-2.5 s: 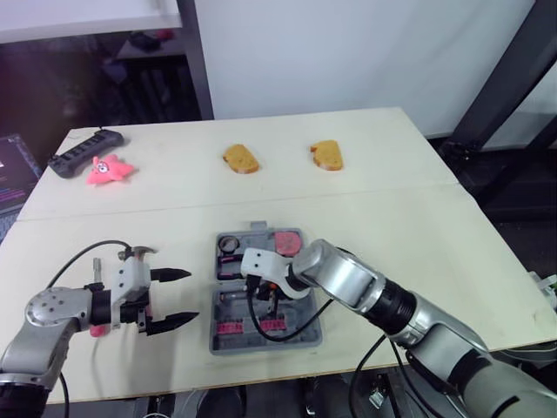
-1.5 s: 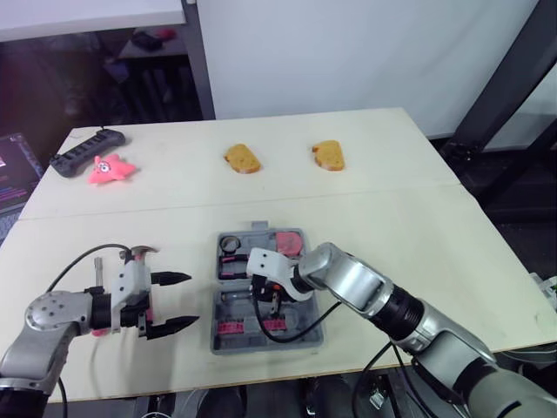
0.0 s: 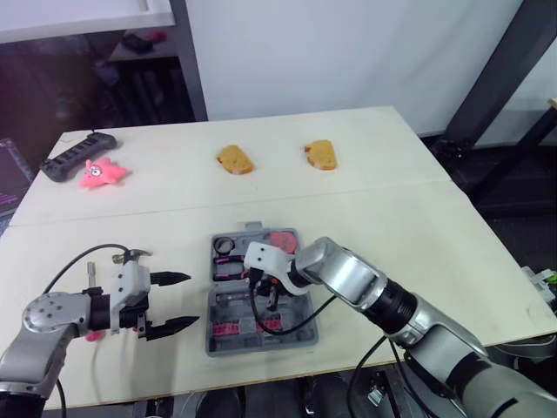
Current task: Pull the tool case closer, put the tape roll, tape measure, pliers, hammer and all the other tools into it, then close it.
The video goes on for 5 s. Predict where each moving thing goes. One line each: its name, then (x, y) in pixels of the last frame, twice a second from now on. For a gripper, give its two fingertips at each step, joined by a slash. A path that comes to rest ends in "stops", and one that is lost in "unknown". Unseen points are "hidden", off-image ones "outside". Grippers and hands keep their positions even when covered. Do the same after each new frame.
grey tool case: (260, 293) (262, 293) (265, 292) (270, 290) stops
pink-handled hammer: (137, 290) (138, 290) (142, 287) (148, 283) (149, 283) (152, 281) (152, 281) (151, 283) (149, 274) (146, 251) (237, 309)
pink-handled screwdriver: (92, 304) (93, 303) (97, 299) (106, 293) (106, 294) (110, 292) (111, 292) (112, 293) (113, 292) (113, 290) (107, 294)
pink and black pliers: (255, 267) (257, 267) (260, 266) (265, 265) stops
black tape roll: (224, 246) (225, 245) (229, 244) (235, 243) (235, 244) (238, 243) (238, 244) (240, 244) (241, 244) (242, 242) (236, 243)
pink tape measure: (283, 243) (285, 243) (289, 243) (294, 244) (293, 245) (296, 245) (297, 245) (298, 246) (299, 246) (300, 244) (295, 243)
clear tester screwdriver: (249, 297) (250, 296) (254, 295) (258, 293) stops
left gripper: (191, 277)/(200, 317) (190, 273)/(198, 313) (148, 270)/(162, 306) (37, 295)/(66, 319) (37, 308)/(68, 327) (103, 271)/(137, 274) (135, 264)/(166, 262) (144, 269)/(162, 268) (151, 262)/(159, 263) (159, 236)/(165, 238) (254, 300)/(256, 306)
right gripper: (255, 290)/(255, 293) (243, 275)/(243, 279) (280, 265)/(280, 268) (403, 290)/(387, 310) (426, 282)/(400, 310) (366, 254)/(343, 282) (338, 248)/(318, 281) (332, 248)/(312, 280) (331, 248)/(309, 279) (331, 249)/(308, 280) (346, 261)/(324, 292)

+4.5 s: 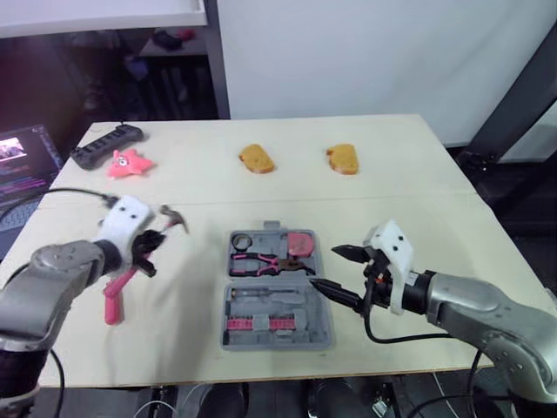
pink-handled hammer: (146, 251) (237, 309) (272, 312) (272, 308) (272, 306) (275, 303) (275, 303) (274, 306) stops
left gripper: (159, 236)/(165, 238) (254, 300)/(256, 306) (288, 307)/(289, 314) (288, 304)/(289, 311) (289, 302)/(290, 313) (279, 305)/(280, 309) (280, 298)/(281, 301) (278, 302)/(279, 306) (278, 307)/(278, 311) (219, 259)/(219, 263) (120, 279)/(136, 293)
right gripper: (331, 249)/(308, 280) (346, 261)/(324, 292) (354, 277)/(334, 311) (356, 283)/(335, 317) (355, 280)/(334, 314) (352, 279)/(332, 313) (351, 280)/(329, 313) (352, 282)/(331, 314) (354, 282)/(332, 315) (386, 283)/(363, 311) (431, 284)/(404, 310)

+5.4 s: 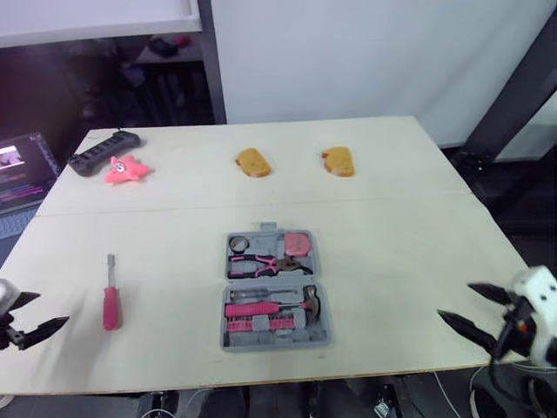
pink-handled screwdriver: (111, 295) (111, 293) (111, 293) (111, 293) (117, 290) (118, 254) (152, 264) (186, 273) (210, 301) (246, 325) (264, 328)
left gripper: (41, 294)/(70, 317) (84, 275)/(124, 268) (91, 283)/(127, 279) (98, 291)/(131, 290) (111, 290)/(121, 290) (117, 253)/(125, 254) (152, 261)/(158, 265) (188, 270)/(191, 276) (209, 298)/(211, 306) (243, 322)/(244, 332) (261, 325)/(262, 335)
right gripper: (466, 285)/(437, 310) (350, 242)/(335, 286) (338, 252)/(326, 299) (326, 262)/(318, 311) (327, 260)/(319, 308) (326, 261)/(318, 307) (342, 261)/(328, 303) (358, 261)/(337, 299) (359, 258)/(338, 294) (355, 261)/(339, 299) (348, 277)/(340, 322)

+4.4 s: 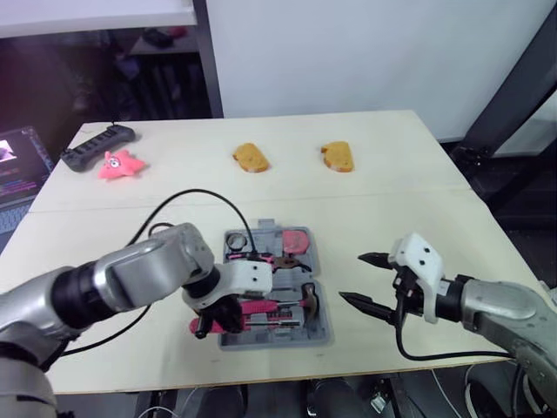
pink-handled screwdriver: (241, 325) (265, 327) (260, 330) (265, 334) (270, 334) stops
left gripper: (238, 321)/(239, 331) (262, 325)/(263, 334) (258, 326)/(259, 337) (263, 329)/(264, 340) (268, 329)/(269, 340) (269, 327)/(270, 342) (268, 321)/(269, 346) (272, 308)/(274, 337) (273, 307)/(275, 320) (277, 321)/(277, 325) (263, 317)/(263, 321)
right gripper: (357, 257)/(339, 293) (350, 278)/(342, 323) (339, 275)/(333, 320) (335, 273)/(329, 318) (333, 273)/(327, 318) (333, 274)/(327, 318) (333, 274)/(327, 318) (335, 272)/(326, 315) (343, 268)/(331, 310) (351, 267)/(337, 307) (353, 266)/(339, 304)

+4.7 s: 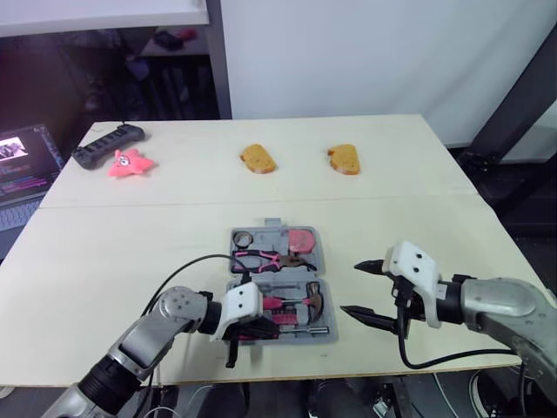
grey tool case: (278, 286) (276, 286) (273, 287) (274, 287) (266, 304) (261, 321) (262, 323) (265, 313) stops
pink-handled hammer: (278, 303) (275, 303) (273, 304) (274, 304) (265, 324) (259, 342) (261, 342) (265, 333) stops
pink-handled screwdriver: (275, 332) (272, 333) (270, 334) (271, 334) (261, 356) (255, 377) (258, 378) (261, 367) stops
pink and black pliers: (273, 261) (271, 262) (268, 263) (269, 263) (264, 278) (259, 293) (258, 294) (263, 286) stops
black tape roll: (243, 239) (240, 240) (238, 241) (238, 241) (235, 252) (229, 266) (227, 269) (232, 261) stops
pink tape measure: (301, 240) (298, 241) (295, 241) (297, 241) (296, 256) (291, 269) (289, 268) (293, 263) stops
clear tester screwdriver: (266, 288) (264, 289) (261, 290) (263, 290) (256, 307) (250, 324) (251, 326) (256, 316) stops
left gripper: (279, 328)/(279, 333) (252, 310)/(252, 313) (225, 291)/(225, 294) (225, 281)/(226, 285) (222, 293)/(223, 297) (217, 309)/(217, 312) (217, 312)/(218, 316) (223, 302)/(224, 306) (224, 302)/(225, 306) (216, 306)/(217, 309) (227, 325)/(228, 328)
right gripper: (353, 266)/(339, 307) (353, 266)/(338, 303) (352, 266)/(337, 299) (336, 282)/(335, 286) (318, 295)/(317, 298) (309, 309)/(308, 312) (308, 307)/(307, 310) (310, 301)/(309, 305) (311, 301)/(310, 305) (315, 297)/(314, 300) (322, 284)/(321, 288)

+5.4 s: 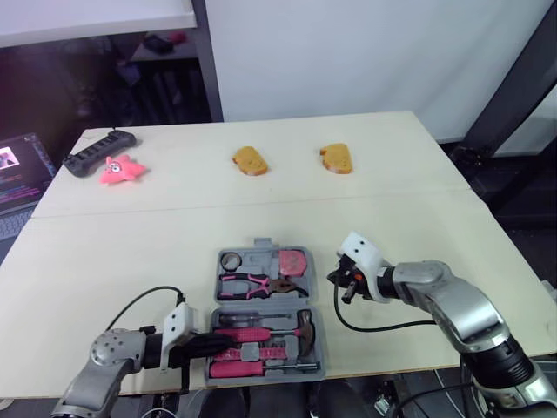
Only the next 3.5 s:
grey tool case: (265, 314) (266, 315) (263, 315) (260, 313) (252, 314) (256, 337) (259, 342) (260, 342)
pink-handled screwdriver: (260, 368) (262, 368) (258, 368) (257, 368) (248, 369) hidden hidden hidden
pink and black pliers: (262, 286) (264, 287) (260, 288) (256, 287) (249, 287) hidden hidden hidden
black tape roll: (231, 261) (233, 263) (229, 264) (220, 261) (211, 262) hidden hidden hidden
clear tester screwdriver: (254, 317) (256, 318) (252, 319) (250, 319) (243, 319) hidden hidden hidden
left gripper: (237, 340)/(237, 343) (244, 342)/(244, 346) (240, 343)/(240, 346) (238, 344)/(238, 347) (207, 329)/(207, 333) (153, 327)/(153, 330) (142, 321)/(142, 324) (144, 316)/(144, 319)
right gripper: (328, 274)/(326, 279) (302, 269)/(322, 259) (284, 265)/(302, 262) (274, 251)/(289, 254) (272, 258)/(291, 250) (298, 307)/(301, 350) (362, 302)/(355, 351) (405, 290)/(393, 333)

